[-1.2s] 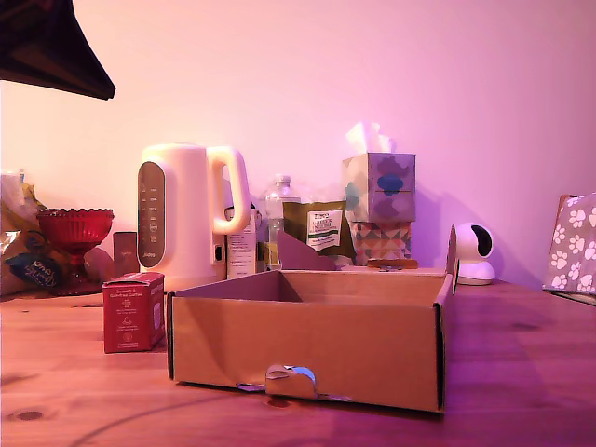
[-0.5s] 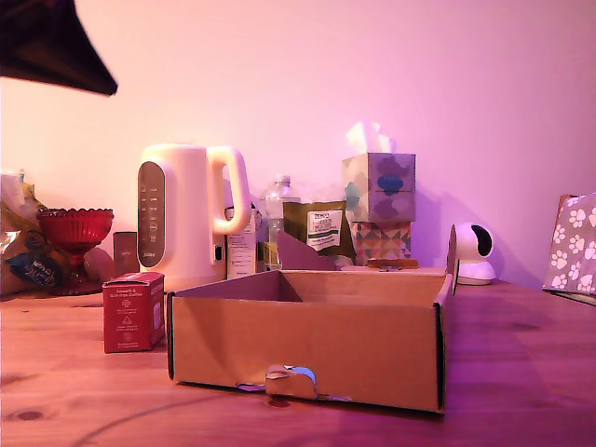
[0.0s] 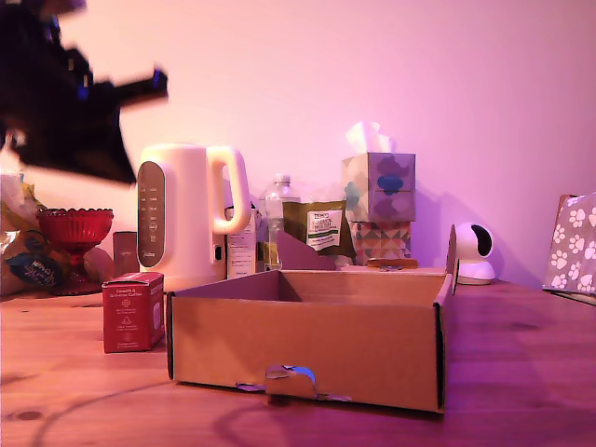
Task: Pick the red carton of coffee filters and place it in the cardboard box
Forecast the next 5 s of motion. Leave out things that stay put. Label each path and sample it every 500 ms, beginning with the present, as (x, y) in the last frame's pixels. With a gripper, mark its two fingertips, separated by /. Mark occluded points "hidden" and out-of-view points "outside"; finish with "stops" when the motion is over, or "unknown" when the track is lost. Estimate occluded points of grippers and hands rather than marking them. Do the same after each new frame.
red coffee filter carton: (133, 312) (133, 312) (133, 312) (127, 264) (120, 204) (132, 161) (240, 168) (316, 181) (332, 254) (330, 301) (330, 308)
black robot gripper: (130, 183)/(136, 181) (103, 217)/(149, 211) (94, 258)/(153, 254) (91, 232)/(146, 228) (89, 187)/(139, 184) (103, 156)/(147, 152) (210, 165)/(253, 157) (290, 177)/(332, 169) (307, 246)/(348, 246) (284, 263)/(317, 265) (249, 222)/(267, 222)

